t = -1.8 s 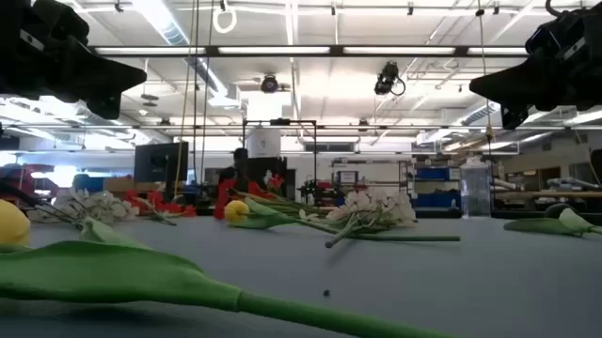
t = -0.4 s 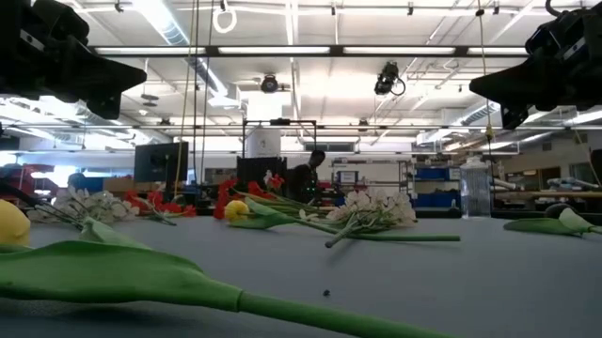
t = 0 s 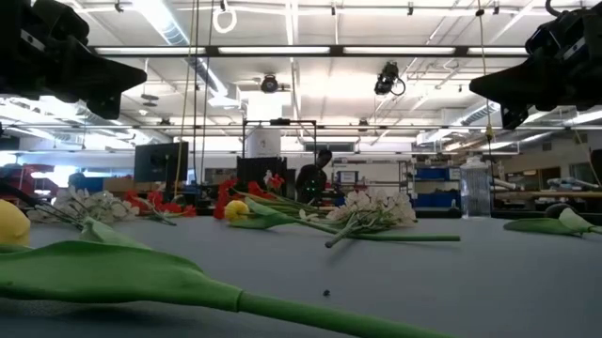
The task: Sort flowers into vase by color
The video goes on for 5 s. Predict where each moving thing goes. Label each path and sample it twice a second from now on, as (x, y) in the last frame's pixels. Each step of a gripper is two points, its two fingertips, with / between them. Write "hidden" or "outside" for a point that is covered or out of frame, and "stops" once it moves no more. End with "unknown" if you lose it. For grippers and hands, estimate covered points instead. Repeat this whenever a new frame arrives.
dark purple tulip: (559, 222) (559, 222) (559, 222) (559, 222) (559, 222) (559, 222) (559, 222) (559, 222) (561, 223) (534, 219) (506, 214)
robot's left gripper: (144, 79)/(143, 78) (146, 73)/(144, 71) (153, 70)/(152, 68) (166, 71)/(166, 68) (186, 79)/(190, 61) (179, 97)/(190, 78) (174, 105)/(185, 89) (181, 125)/(195, 109) (190, 121)/(204, 104) (191, 120)/(205, 103) (193, 117)/(207, 100)
robot's right gripper: (470, 87)/(468, 90) (467, 58)/(465, 62) (471, 66)/(471, 71) (445, 69)/(446, 74) (394, 86)/(401, 98) (466, 167)/(493, 174) (551, 191)/(585, 192) (583, 228)/outside (588, 244)/outside (595, 245)/outside (521, 226)/(526, 227)

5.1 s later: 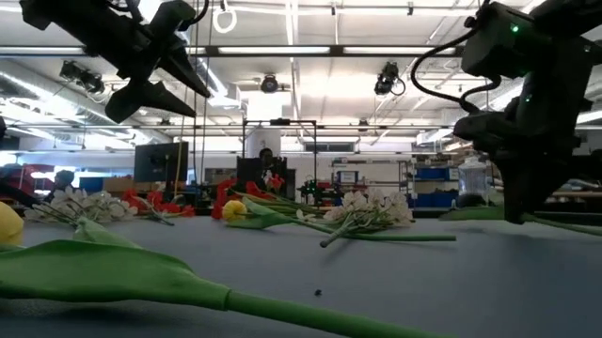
dark purple tulip: (499, 211) (371, 97) (345, 39) (345, 42) (339, 38) (334, 34) (331, 34) (326, 36) (322, 39) (321, 39) (359, 46)
robot's left gripper: (196, 114)/(210, 96) (232, 76)/(240, 53) (257, 58)/(262, 34) (244, 65)/(250, 43) (257, 52)/(262, 29) (290, 30)/(295, 10) (307, 25)/(310, 3) (321, 25)/(322, 4) (340, 21)/(340, 14) (338, 19)/(338, 18) (333, 49)/(336, 38)
robot's right gripper: (511, 223)/(514, 224) (367, 99)/(368, 100) (338, 34)/(338, 36) (372, 101)/(373, 103) (331, 25)/(331, 27) outside outside outside outside (318, 0)/(320, 16) (328, 31)/(329, 31)

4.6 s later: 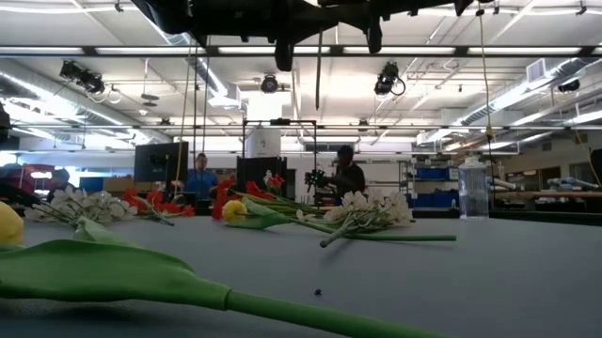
dark purple tulip: (321, 39) (369, 48) (417, 57) (455, 69) (454, 98) (454, 118) stops
robot's left gripper: (338, 19)/(338, 19) (326, 63)/(330, 47) (277, 54)/(282, 38) (246, 68)/(251, 53) (245, 70)/(250, 55) (198, 121)/(208, 109) (152, 140)/(168, 130) (149, 138)/(165, 127) (165, 157)/(184, 147) (161, 170)/(182, 161) (160, 174)/(180, 168)
robot's right gripper: (318, 3)/(320, 14) (342, 44)/(342, 44) (433, 56)/(433, 56) (453, 75)/(453, 75) (449, 107)/(453, 107) (463, 125)/(478, 126) (470, 129)/(486, 133) (454, 112)/(470, 121) (442, 108)/(458, 120) (380, 96)/(395, 116) (361, 115)/(376, 133)

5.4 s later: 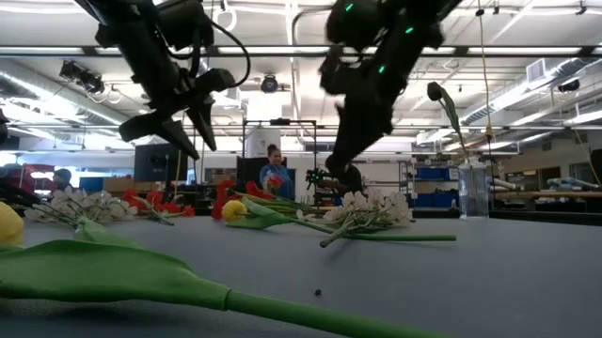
red flower sprig: (271, 200) (271, 200) (272, 199) (275, 198) (282, 186) (284, 137) (280, 72) (284, 35) (288, 19) stops
robot's left gripper: (199, 158)/(215, 149) (192, 144)/(207, 135) (190, 144)/(205, 134) (190, 144)/(205, 134) (190, 144)/(205, 134) (203, 136)/(217, 125) (216, 119)/(228, 106) (256, 57)/(263, 44) (287, 36)/(290, 20) (294, 25)/(295, 20) (292, 28)/(295, 16)
robot's right gripper: (333, 160)/(340, 163) (312, 186)/(317, 185) (326, 207)/(331, 208) (342, 222)/(345, 222) (353, 217)/(353, 217) (328, 144)/(328, 144) (311, 86)/(311, 86) (280, 27)/(280, 27) (280, 4)/(281, 5) outside outside

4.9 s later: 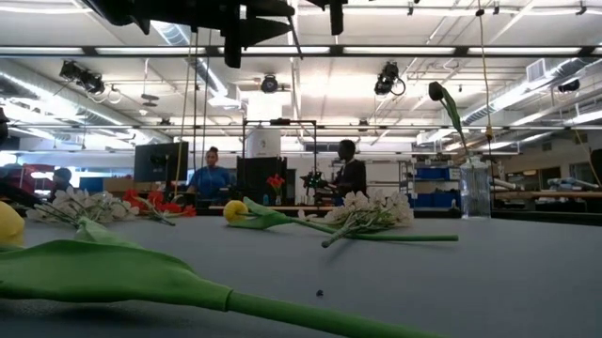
red flower sprig: (290, 15) (287, 19) (301, 19) (298, 11) (298, 13) (298, 17) (307, 21) (370, 21) (444, 26) (453, 40) (457, 54)
robot's left gripper: (292, 29)/(295, 13) (292, 27)/(293, 25) (303, 16)/(303, 15) (301, 26)/(301, 25) (300, 17)/(300, 16) (300, 32)/(300, 31) (296, 55)/(296, 53) (276, 102)/(282, 83) (282, 93)/(289, 77) (281, 95)/(288, 77) (277, 100)/(285, 83)
robot's right gripper: outside outside/(287, 4) outside/(289, 17) outside/(313, 26) outside/(317, 6) outside/(287, 11) (290, 13)/(290, 15) (362, 33)/(363, 34) (452, 51)/(453, 51) (455, 68)/(456, 68) (455, 87)/(456, 87)

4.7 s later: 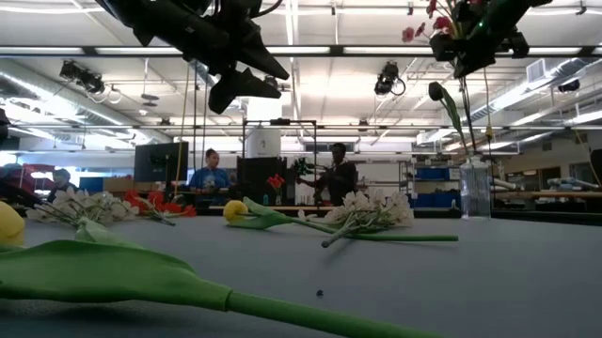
red flower sprig: (457, 45) (456, 60) (456, 75) (455, 87) (457, 89) (458, 92) stops
robot's left gripper: (281, 95)/(288, 78) (277, 101)/(284, 84) (271, 110)/(280, 93) (274, 103)/(283, 86) (242, 99)/(252, 87) (132, 130)/(155, 124) (83, 152)/(115, 149) (107, 178)/(137, 176) (159, 185)/(180, 185) (167, 190)/(185, 188) (152, 218)/(171, 214)
robot's right gripper: (454, 77)/(455, 77) (453, 94)/(455, 94) (449, 109)/(470, 111) (467, 122)/(489, 127) (468, 123)/(491, 134) (468, 108)/(494, 126) (449, 82)/(471, 108) (496, 5)/(511, 50) outside/(591, 24) (545, 36)/(575, 72) (508, 52)/(542, 82)

